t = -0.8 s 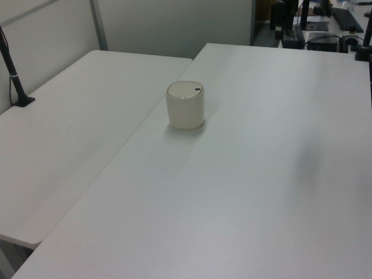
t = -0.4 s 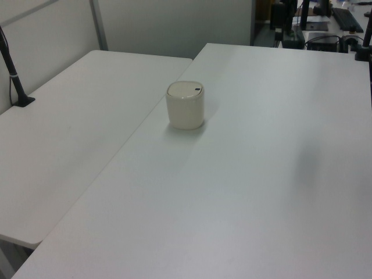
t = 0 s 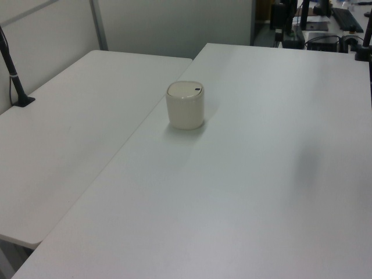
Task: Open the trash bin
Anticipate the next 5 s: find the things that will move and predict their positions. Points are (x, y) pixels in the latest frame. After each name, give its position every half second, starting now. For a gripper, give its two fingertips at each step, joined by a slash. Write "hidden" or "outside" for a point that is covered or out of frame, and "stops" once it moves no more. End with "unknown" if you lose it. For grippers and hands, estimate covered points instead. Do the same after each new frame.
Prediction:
gripper: (287, 32)/(279, 41) (283, 37)/(279, 47) (248, 44)/(244, 48) (208, 57)/(207, 57) (195, 76)/(195, 76) (193, 86)/(193, 86) (194, 85)/(194, 85) (193, 88)/(193, 88) (193, 88)/(193, 88) (203, 61)/(203, 61) (237, 38)/(236, 38)

